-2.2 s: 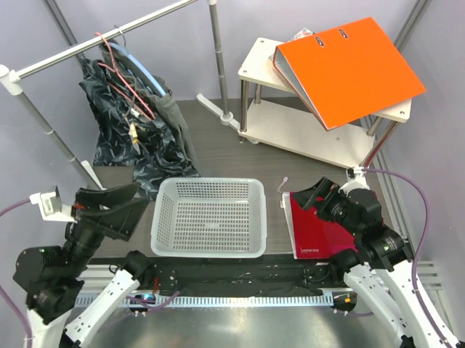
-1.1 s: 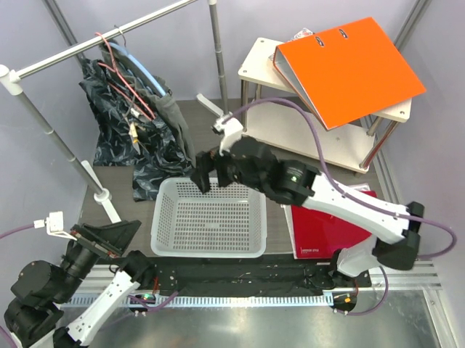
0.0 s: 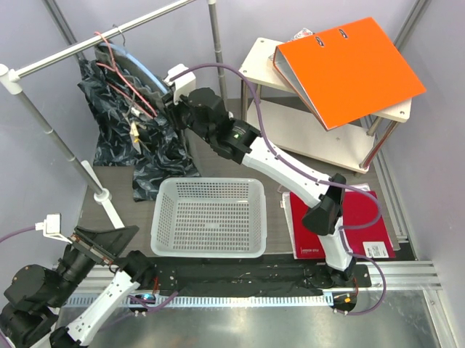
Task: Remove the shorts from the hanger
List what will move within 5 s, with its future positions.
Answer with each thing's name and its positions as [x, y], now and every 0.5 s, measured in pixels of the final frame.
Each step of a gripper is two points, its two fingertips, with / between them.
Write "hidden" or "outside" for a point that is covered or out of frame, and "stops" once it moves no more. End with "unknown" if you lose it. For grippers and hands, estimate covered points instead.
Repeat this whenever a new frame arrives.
grey shorts: [153, 115] [156, 114] [165, 111] [185, 105] [221, 110] [255, 133] [258, 157] [255, 165] [260, 171] [272, 185] [254, 188]
light blue plastic hanger: [134, 68] [134, 65] [142, 56] [162, 43] [206, 52] [241, 78] [243, 105] [238, 115] [235, 115] [232, 112] [231, 117]
robot's left gripper: [132, 226]/[137, 223] [131, 227]/[135, 224] [133, 227]/[137, 223] [136, 227]/[140, 222] [138, 225]/[143, 220] [171, 196]/[181, 189] [207, 94]/[224, 91] [218, 88]/[239, 87] [226, 88]/[237, 88] [235, 87]/[235, 87] [237, 83]/[237, 83]
robot's right gripper: [165, 109]/[173, 104] [163, 105]/[167, 102] [169, 87]/[174, 84] [178, 75]/[184, 73] [232, 83]/[238, 80] [286, 121]/[292, 119] [271, 138]/[276, 135] [268, 144]/[273, 141] [267, 146]/[272, 143] [280, 148]/[306, 137] [264, 147]/[287, 134]

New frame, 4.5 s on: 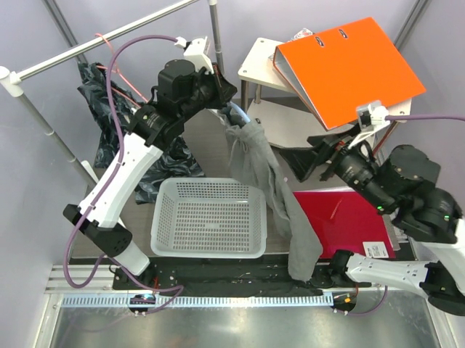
grey shorts: [272, 186] [254, 188] [237, 189] [226, 185] [219, 185] [217, 188] [215, 192] [219, 194] [223, 193] [224, 193] [226, 190]
light blue plastic hanger: [232, 112] [231, 117] [229, 122] [213, 126] [204, 132] [202, 135] [201, 139] [205, 141] [208, 142] [208, 139] [210, 131]
robot's left gripper: [235, 87]/[235, 87] [237, 83]/[237, 83] [236, 89]/[236, 89] [219, 90]/[219, 90] [210, 97]/[210, 97] [209, 102]/[209, 102] [209, 104]/[209, 104] [207, 111]/[207, 111] [203, 122]/[203, 122] [207, 114]/[207, 114] [220, 104]/[220, 104]
robot's right gripper: [280, 148]/[306, 137] [263, 147]/[286, 134] [216, 152]/[238, 141] [263, 105]/[290, 106] [256, 98]/[278, 99] [250, 102]/[271, 103] [245, 102]/[267, 105] [262, 104]/[262, 104] [269, 103]/[269, 103] [252, 103]/[252, 103] [234, 112]/[237, 111]

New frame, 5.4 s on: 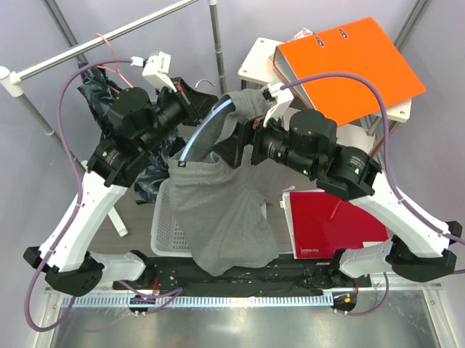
grey shorts: [225, 186] [229, 185] [228, 185] [236, 193] [235, 201] [236, 218] [223, 190] [206, 185] [196, 201] [212, 167] [217, 189]
light blue plastic hanger: [211, 124] [214, 120] [209, 125] [183, 140] [168, 163] [139, 201] [112, 222] [110, 226] [122, 218] [133, 206] [139, 204]
robot's left gripper: [216, 95]/[216, 95] [219, 93]/[219, 93] [218, 88]/[218, 88] [214, 78]/[214, 78] [188, 98]/[188, 98] [147, 133]/[147, 133] [108, 158]/[108, 158] [92, 166]/[92, 166] [119, 159]/[119, 159] [136, 146]/[136, 146] [141, 146]/[141, 146]
robot's right gripper: [214, 146]/[238, 136] [188, 170]/[203, 151] [180, 182]/[180, 182] [195, 217]/[195, 217] [217, 191]/[217, 191] [227, 183]/[227, 183] [209, 123]/[209, 123] [159, 97]/[159, 97] [190, 138]/[190, 138] [185, 84]/[185, 84] [198, 140]/[198, 140]

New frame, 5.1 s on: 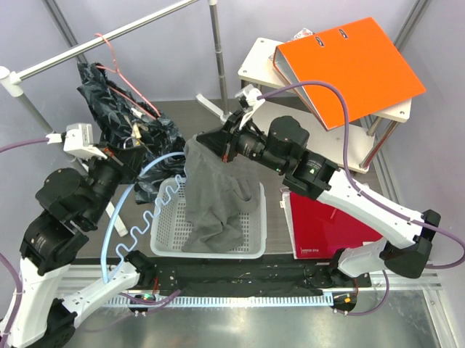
grey shorts: [218, 194] [219, 195] [218, 209] [217, 215] [219, 215] [219, 216] [219, 216] [219, 216] [219, 216] [220, 217] [222, 223]
light blue plastic hanger: [140, 204] [145, 201] [149, 197] [148, 196] [151, 194] [174, 171] [192, 140] [191, 133] [191, 139] [210, 153] [241, 168]
robot's left gripper: [145, 145]/[145, 145] [150, 142]/[150, 142] [153, 139]/[153, 139] [149, 140]/[149, 140] [149, 138]/[149, 138] [166, 121]/[166, 121] [177, 83]/[177, 83] [175, 86]/[175, 86] [172, 88]/[172, 88] [166, 91]/[178, 85] [185, 105]/[203, 98]
robot's right gripper: [199, 137]/[199, 137] [203, 136]/[203, 136] [207, 178]/[207, 178] [206, 228]/[206, 228] [219, 219]/[233, 214] [212, 203]/[236, 190] [190, 180]/[212, 156] [163, 172]/[190, 148] [179, 165]/[194, 155] [199, 164]/[213, 155] [223, 161]/[238, 154]

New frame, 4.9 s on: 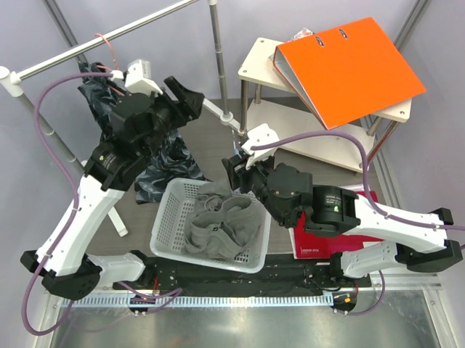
grey shorts: [222, 223] [222, 222] [221, 221] [221, 220] [222, 208] [222, 201] stops
light blue plastic hanger: [240, 168] [242, 169] [243, 171] [243, 171] [245, 169] [238, 163] [222, 157] [235, 150] [230, 126] [208, 82] [195, 53]
white perforated basket: [213, 225] [213, 223] [213, 222] [213, 220] [215, 210] [217, 204] stops
dark patterned shorts: [138, 136] [135, 132] [132, 127] [130, 126] [130, 126] [130, 126] [129, 125] [130, 125] [135, 130] stops
robot's left gripper: [183, 101]/[201, 94] [200, 163]/[207, 149] [236, 163]/[235, 146] [244, 157]/[242, 145] [252, 142]/[252, 142] [240, 132]/[240, 132] [227, 136]/[227, 136] [219, 157]/[220, 141] [163, 178]/[166, 168] [135, 170]/[157, 162] [133, 174]/[159, 171]
robot's right gripper: [224, 160]/[239, 152] [231, 167]/[244, 159] [233, 170]/[246, 163] [232, 171]/[245, 164] [239, 180]/[251, 173] [241, 188]/[264, 174] [240, 192]/[242, 190] [260, 189]/[263, 188] [252, 165]/[255, 163] [221, 115]/[224, 114] [210, 91]/[213, 91]

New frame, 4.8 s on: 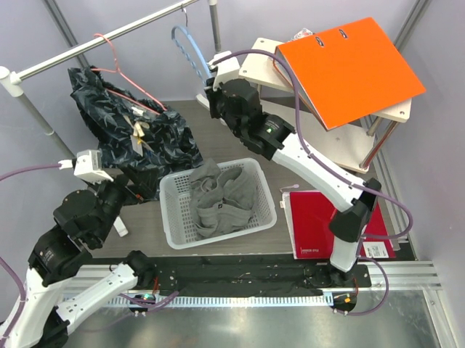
light blue plastic hanger: [193, 54] [199, 48] [202, 34] [202, 36] [207, 44] [206, 50] [207, 50] [210, 51] [209, 49] stops
robot's left gripper: [133, 172]/[158, 167] [124, 178]/[149, 174] [134, 185]/[156, 180] [138, 188]/[157, 180] [149, 183]/[164, 174] [157, 178]/[173, 168] [143, 181]/[161, 169] [141, 125]/[167, 113] [124, 100]/[137, 88] [131, 86]/[138, 76] [139, 81]/[139, 81]
robot's right gripper: [209, 93]/[212, 92] [214, 95]/[217, 94] [219, 75]/[222, 74] [216, 78]/[219, 77] [221, 102]/[246, 99] [230, 174]/[253, 163] [169, 137]/[191, 122] [166, 147]/[187, 131] [181, 154]/[202, 137] [199, 161]/[221, 144] [209, 161]/[231, 144]

